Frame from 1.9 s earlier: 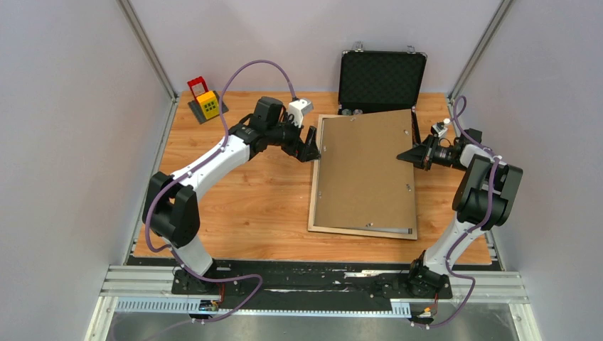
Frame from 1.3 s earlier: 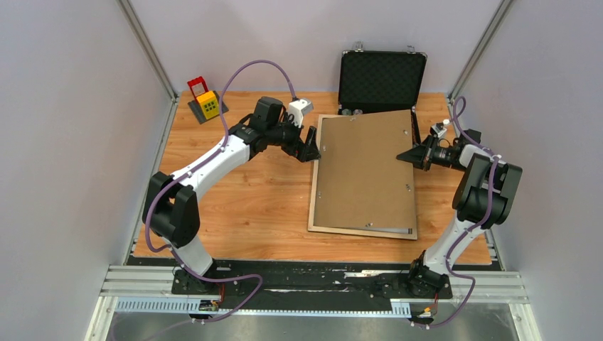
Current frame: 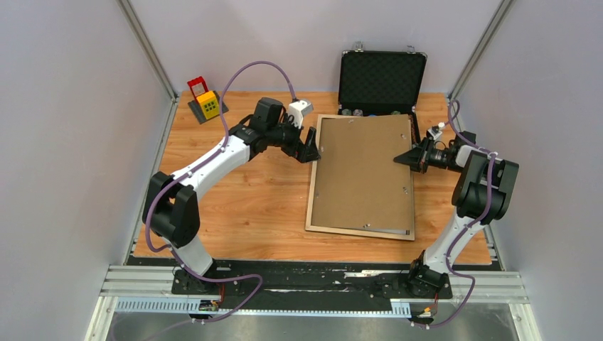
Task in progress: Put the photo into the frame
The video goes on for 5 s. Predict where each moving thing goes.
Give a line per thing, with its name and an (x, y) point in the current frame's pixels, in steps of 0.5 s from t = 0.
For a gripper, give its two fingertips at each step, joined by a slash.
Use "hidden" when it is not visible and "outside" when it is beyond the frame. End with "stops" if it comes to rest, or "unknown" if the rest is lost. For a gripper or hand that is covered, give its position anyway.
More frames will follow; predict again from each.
robot's left gripper: (304, 146)/(320, 157) (304, 147)/(320, 158) (304, 147)/(321, 158) (304, 147)/(321, 158) (304, 147)/(320, 158) (299, 148)/(317, 160) (297, 156)/(315, 167) (301, 166)/(318, 174) (306, 172)/(320, 177) (310, 173)/(318, 176) (308, 174)/(314, 175)
robot's right gripper: (393, 159)/(393, 160) (392, 158)/(394, 164) (388, 159)/(395, 166) (385, 161)/(396, 168) (390, 161)/(404, 167) (398, 157)/(415, 160) (400, 163)/(414, 165) (401, 168)/(409, 170) (405, 169)/(407, 169) stops

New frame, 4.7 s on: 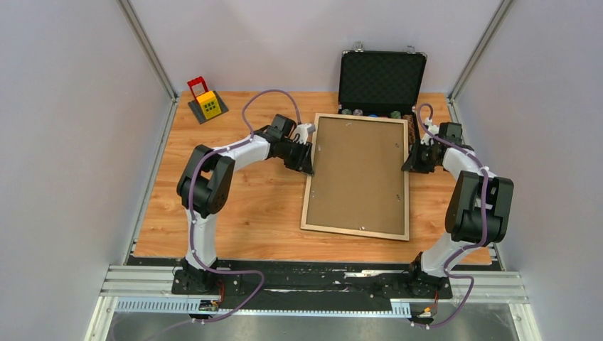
robot's right gripper: (402, 168)/(404, 169) (399, 168)/(401, 168) (395, 167)/(402, 169) (394, 148)/(406, 149) (394, 147)/(406, 148) (395, 147)/(406, 148) (396, 146)/(404, 147) (397, 146)/(404, 146) (400, 146)/(406, 146) (401, 147)/(407, 147) (403, 144)/(413, 145)

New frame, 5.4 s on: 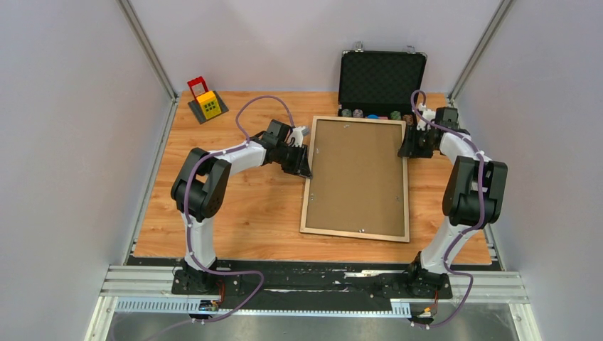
robot's right gripper: (399, 154)/(409, 155) (400, 153)/(407, 154) (400, 151)/(407, 152) (402, 150)/(407, 151) (401, 148)/(411, 149) (402, 162)/(413, 162) (398, 190)/(412, 188) (395, 197)/(408, 195) stops

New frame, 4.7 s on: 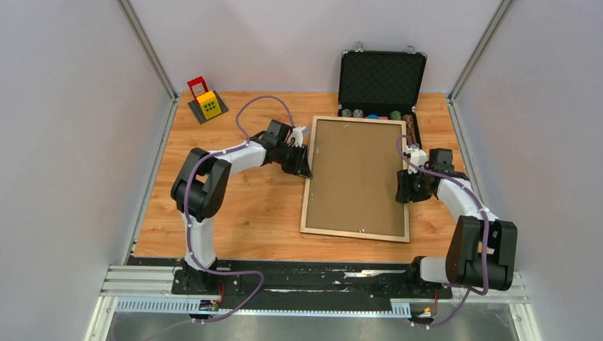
robot's left gripper: (308, 176)/(313, 177) (308, 176)/(313, 177) (308, 177)/(313, 177) (308, 176)/(313, 177) (308, 177)/(313, 177) (308, 176)/(313, 177) (308, 176)/(313, 177) (308, 176)/(313, 177) (308, 176)/(313, 177) (302, 172)/(317, 175) (305, 147)/(322, 152)
robot's right gripper: (396, 198)/(405, 197) (399, 198)/(405, 197) (400, 198)/(405, 197) (401, 198)/(405, 197) (401, 198)/(405, 197) (398, 198)/(408, 196) (401, 180)/(412, 180) (400, 172)/(408, 174) stops

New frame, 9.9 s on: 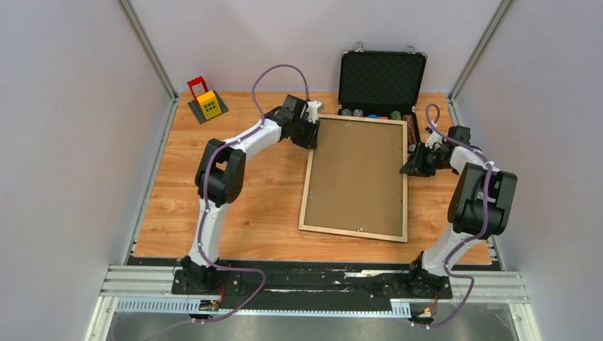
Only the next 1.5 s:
robot's left gripper: (312, 145)/(318, 148) (303, 150)/(320, 158) (299, 173)/(315, 183) (302, 187)/(317, 198)

